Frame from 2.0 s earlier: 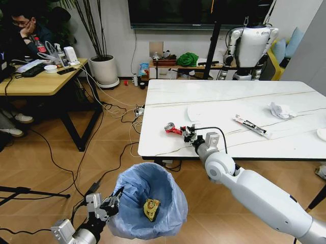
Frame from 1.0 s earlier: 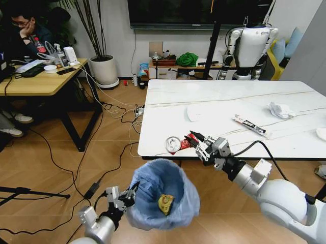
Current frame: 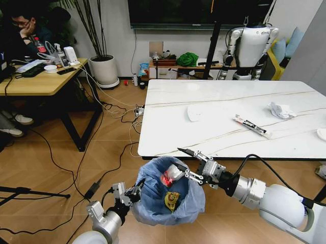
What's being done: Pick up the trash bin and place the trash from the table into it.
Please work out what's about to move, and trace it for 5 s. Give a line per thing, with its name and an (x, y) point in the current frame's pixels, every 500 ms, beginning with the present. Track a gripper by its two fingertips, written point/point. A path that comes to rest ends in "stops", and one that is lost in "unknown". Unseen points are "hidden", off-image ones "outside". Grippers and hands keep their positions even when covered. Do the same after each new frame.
trash bin with blue liner: (169, 191) (166, 193) (163, 194) (159, 197) (156, 202) (155, 201) (155, 201) (158, 200) (166, 196) (166, 190) (166, 190)
crushed red soda can: (172, 175) (167, 184) (162, 193) (158, 200) (155, 204) (155, 204) (154, 204) (157, 202) (165, 199) (165, 193) (165, 192)
pale blue face mask: (196, 113) (196, 113) (196, 113) (196, 113) (196, 113) (196, 113) (193, 112) (192, 110) (183, 106) (168, 134) (165, 156)
yellow snack bag: (172, 201) (169, 203) (166, 205) (163, 208) (160, 212) (160, 211) (160, 212) (163, 210) (170, 208) (171, 200) (171, 199)
robot's left gripper: (143, 180)/(143, 180) (142, 183)/(142, 183) (136, 183)/(136, 183) (133, 188)/(133, 188) (130, 188)/(130, 188) (130, 188)/(130, 188) (130, 188)/(130, 188) (133, 188)/(133, 188) (141, 183)/(141, 183) (139, 177)/(139, 177) (139, 176)/(139, 176)
robot's right gripper: (179, 151)/(173, 162) (193, 131)/(178, 150) (217, 112)/(199, 118) (199, 113)/(183, 117) (194, 110)/(179, 114) (196, 112)/(185, 114) (191, 115)/(187, 116) (188, 113)/(188, 113) (186, 110)/(186, 110) (171, 150)/(171, 150) (169, 168)/(168, 169)

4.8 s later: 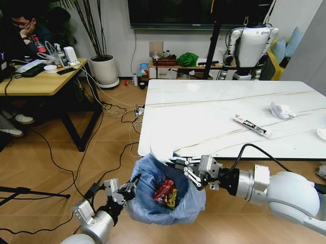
trash bin with blue liner: (166, 189) (167, 191) (165, 193) (159, 190) (154, 189) (151, 197) (150, 204) stops
crushed red soda can: (165, 192) (165, 194) (163, 195) (158, 192) (153, 191) (151, 196) (149, 202) stops
pale blue face mask: (162, 151) (168, 164) (164, 200) (158, 196) (153, 195) (151, 201) (149, 208) stops
long black and white wrapper: (252, 127) (252, 127) (252, 127) (252, 127) (252, 127) (252, 127) (252, 127) (252, 127) (252, 127) (250, 127) (242, 127)
yellow snack bag: (171, 199) (171, 200) (170, 205) (164, 202) (159, 201) (157, 208) (155, 214) stops
robot's left gripper: (138, 175)/(139, 175) (139, 177)/(139, 177) (137, 180)/(137, 180) (131, 178)/(131, 178) (127, 176)/(128, 176) (125, 183)/(125, 183) (124, 190)/(124, 190) (125, 190)/(125, 190) stops
robot's right gripper: (168, 164)/(168, 164) (170, 161)/(166, 172) (185, 122)/(171, 142) (229, 94)/(210, 101) (269, 104)/(247, 106) (293, 124)/(268, 126) (293, 148)/(268, 150) (289, 153)/(266, 154) (289, 155)/(266, 155) (289, 156)/(267, 156) (290, 157)/(268, 157)

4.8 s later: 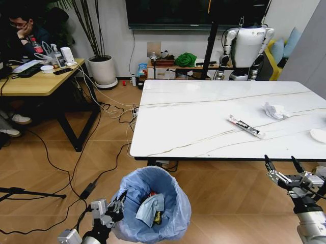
long black and white wrapper: (246, 127) (237, 127) (228, 127) (218, 127) (209, 128) (199, 128) (194, 128) stops
blue paper cup: hidden hidden (322, 122) (314, 122) (306, 122) (297, 123) (292, 122) stops
yellow snack bag: (156, 215) (157, 216) (158, 217) (158, 217) (159, 217) (159, 218) (160, 218) (160, 219) (157, 219) stops
robot's right gripper: (290, 157)/(267, 157) (290, 157)/(268, 156) (291, 157)/(268, 157) (290, 157)/(268, 157) (290, 158)/(268, 157) (288, 158)/(266, 158) (287, 157)/(264, 158) (244, 143)/(226, 153) (219, 130)/(204, 141) (228, 132)/(213, 140) (215, 129)/(201, 137)

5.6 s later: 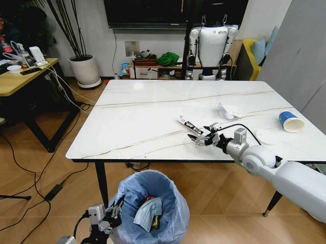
trash bin with blue liner: (149, 209) (149, 209) (149, 209) (149, 209) (151, 210) (151, 205) (153, 206) (155, 206) (155, 205) (152, 205) (149, 203)
long black and white wrapper: (193, 128) (193, 128) (193, 128) (195, 127) (196, 121) (176, 137) (174, 166) (166, 183) (156, 206) (152, 213) (149, 211)
yellow snack bag: (154, 219) (154, 219) (154, 219) (154, 219) (156, 220) (157, 216) (159, 217) (161, 217) (161, 217) (158, 216) (155, 213)
robot's right gripper: (202, 127)/(189, 134) (204, 129)/(192, 135) (200, 131)/(195, 134) (198, 133)/(198, 133) (206, 121)/(206, 121) (193, 141)/(193, 142) (192, 165)/(192, 165) (185, 174)/(186, 176) (178, 165)/(184, 185) (202, 96)/(189, 120) (227, 84)/(210, 94)

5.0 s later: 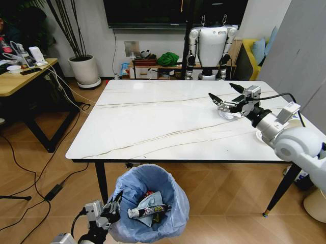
blue paper cup: (291, 122) (291, 122) (291, 122) (291, 122) (291, 122) (291, 122) (291, 122) (288, 122) (285, 122) (279, 123) (273, 123)
robot's right gripper: (227, 84)/(210, 94) (251, 96)/(233, 100) (288, 116)/(265, 119) (286, 135)/(264, 138) (286, 139)/(264, 142) (286, 139)/(265, 142) stops

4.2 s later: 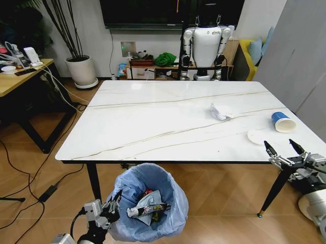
blue paper cup: (283, 123) (277, 123) (270, 123) (264, 123) (260, 123) (256, 123) (256, 123) (256, 123) (256, 123) (256, 123) (253, 121)
robot's right gripper: (288, 140)/(267, 142) (288, 139)/(267, 142) (288, 139)/(267, 142) (287, 139)/(266, 142) (286, 139)/(265, 142) (267, 127)/(246, 132) (241, 116)/(224, 120) (246, 124)/(229, 122) (252, 125)/(235, 122) (249, 123)/(239, 123) (246, 122)/(246, 122)

